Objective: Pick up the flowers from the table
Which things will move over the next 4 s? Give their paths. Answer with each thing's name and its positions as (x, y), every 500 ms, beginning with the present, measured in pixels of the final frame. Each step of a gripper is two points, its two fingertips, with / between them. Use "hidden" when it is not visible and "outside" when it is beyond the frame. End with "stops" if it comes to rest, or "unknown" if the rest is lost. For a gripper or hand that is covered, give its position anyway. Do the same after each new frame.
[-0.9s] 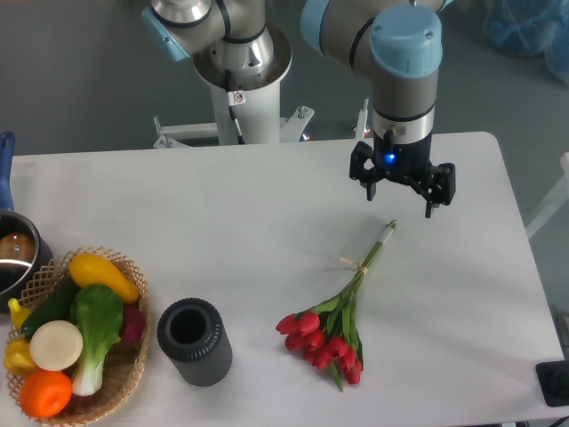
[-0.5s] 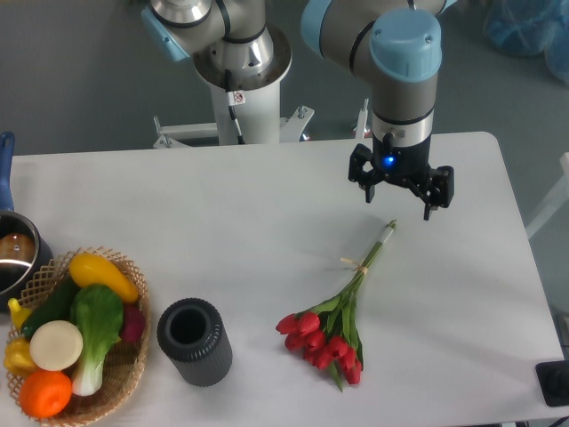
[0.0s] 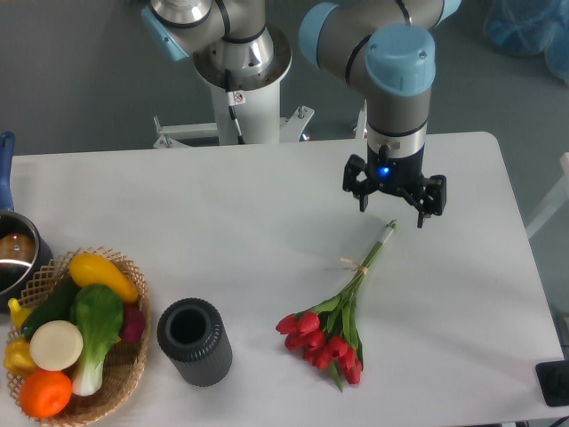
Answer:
red tulip bouquet: (337, 318) (337, 318) (337, 318) (337, 318) (337, 318) (338, 317) (343, 316) (359, 308) (382, 294)
gripper: (417, 221)/(365, 207) (398, 262)/(350, 246) (387, 294)/(342, 274) (388, 302)/(344, 282) (373, 308)/(329, 287) (354, 313)/(326, 299) (345, 307)/(343, 307) (370, 293)/(369, 292) (392, 277)/(390, 277)

